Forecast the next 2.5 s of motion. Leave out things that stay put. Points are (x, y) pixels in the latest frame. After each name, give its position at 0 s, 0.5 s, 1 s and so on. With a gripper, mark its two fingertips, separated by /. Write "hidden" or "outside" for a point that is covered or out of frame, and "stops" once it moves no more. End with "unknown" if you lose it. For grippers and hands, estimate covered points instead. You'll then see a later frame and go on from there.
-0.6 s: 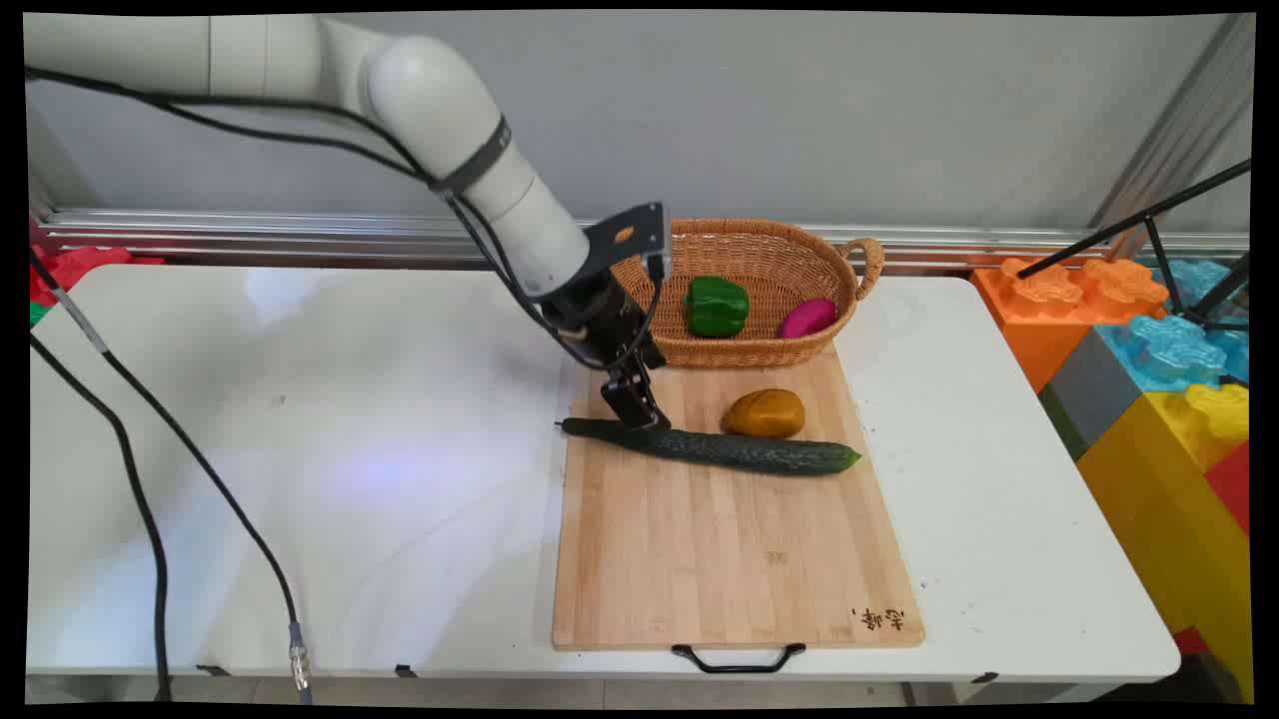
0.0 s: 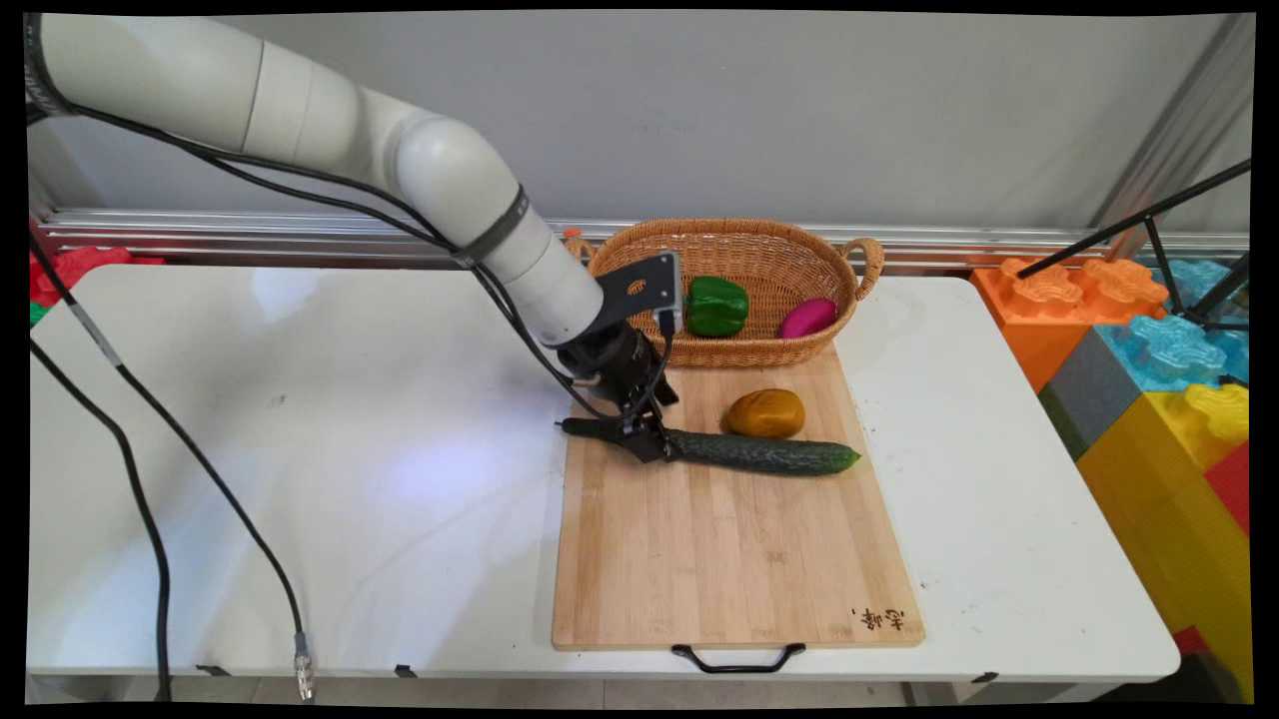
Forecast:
dark green cucumber: (719, 449) (720, 456) (751, 435) (795, 317) (768, 224) (735, 216)
black robot gripper: (653, 459)/(669, 429) (667, 460)/(679, 436) (693, 439)/(705, 419) (738, 331)/(749, 312) (729, 246)/(739, 228) (707, 238)/(717, 220)

